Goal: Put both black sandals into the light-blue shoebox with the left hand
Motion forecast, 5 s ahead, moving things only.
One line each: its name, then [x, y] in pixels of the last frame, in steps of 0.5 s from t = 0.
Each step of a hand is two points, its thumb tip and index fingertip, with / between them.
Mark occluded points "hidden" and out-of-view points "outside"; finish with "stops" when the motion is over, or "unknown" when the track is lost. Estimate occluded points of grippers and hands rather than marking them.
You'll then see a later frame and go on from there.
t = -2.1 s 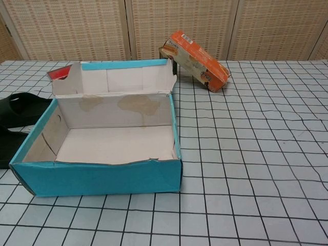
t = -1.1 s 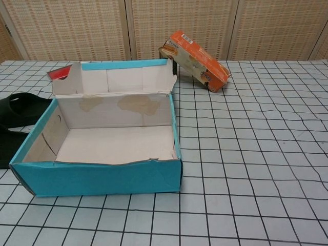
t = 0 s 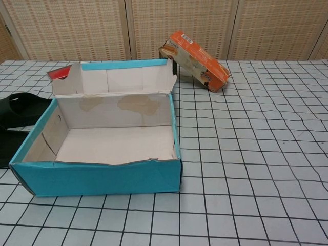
light-blue shoebox: [104, 132] [104, 132] [104, 132] [104, 132] [104, 132] [112, 134] [115, 136] [115, 136] [115, 136] [111, 132] [103, 124]
black sandal: [4, 146] [2, 143] [0, 123] [0, 69] [64, 73] [105, 109] [126, 92] [128, 106] [128, 109] [122, 115] [110, 120]
left robot hand: outside outside outside outside [44, 75]/[57, 51] [94, 107]/[106, 88] [111, 88]/[121, 67] [116, 102]/[127, 84] [116, 105]/[126, 87] [113, 112]/[121, 94] [106, 120]/[112, 102]

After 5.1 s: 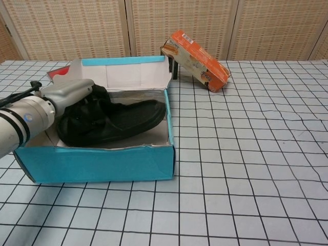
light-blue shoebox: [101, 123] [111, 127] [119, 126] [122, 123] stops
black sandal: [108, 121] [119, 127] [125, 127] stops
black sandal: [25, 111] [25, 111] [25, 111] [25, 111] [25, 111] [25, 111] [23, 109] [18, 108] [11, 107] [7, 99] [4, 80]
left robot hand: [104, 122]/[111, 104] [113, 129]/[122, 109] [115, 112]/[127, 79] [99, 95]/[114, 51] [37, 95]/[51, 57] [9, 119]/[27, 87] [4, 114]/[21, 96] [2, 112]/[17, 100] [0, 112]/[11, 103] [0, 108]/[9, 97] outside

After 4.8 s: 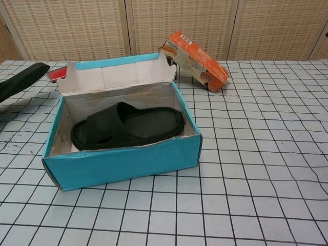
light-blue shoebox: [120, 123] [120, 123] [120, 123] [120, 123] [120, 123] [120, 123] [116, 124] [113, 120] [112, 117] [107, 112] [108, 112]
black sandal: [127, 128] [127, 128] [127, 128] [127, 128] [127, 128] [127, 128] [125, 129] [121, 125] [119, 122] [114, 118] [113, 117]
black sandal: [4, 91] [3, 65] [27, 59] [62, 54] [100, 80] [117, 99] [117, 122] [116, 133] [117, 136] [112, 137] [114, 134]
left robot hand: outside outside [12, 70]/[26, 49] [40, 65]/[57, 40] [75, 88]/[93, 66] [92, 105]/[113, 84] [96, 124]/[115, 105] [99, 141]/[115, 124] [104, 147]/[121, 131] [98, 143]/[116, 132] [102, 140]/[127, 128]
right robot hand: [327, 79]/[325, 35] [327, 84]/[324, 40] [327, 85]/[319, 40] outside outside outside outside outside outside outside outside

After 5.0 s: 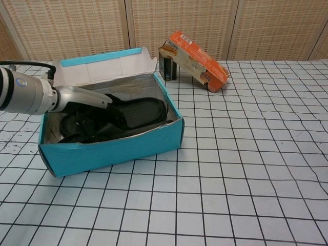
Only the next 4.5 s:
light-blue shoebox: [108, 112] [118, 113] [131, 118] [131, 118] [131, 118] [131, 118] [126, 115] [113, 113] stops
black sandal: [113, 117] [122, 119] [130, 122] [130, 122] [130, 122] [129, 121] [125, 119] [113, 117] stops
black sandal: [114, 134] [120, 132] [136, 135] [136, 135] [136, 135] [135, 135] [132, 133] [123, 132] [122, 129] [122, 129]
left robot hand: [102, 140]/[127, 128] [116, 120]/[140, 96] [109, 110]/[139, 80] [122, 108]/[148, 69] [137, 118]/[159, 79] [144, 121]/[168, 83] [142, 129]/[162, 97] [134, 134]/[152, 110] [137, 109]/[158, 70] [52, 93]/[73, 44]

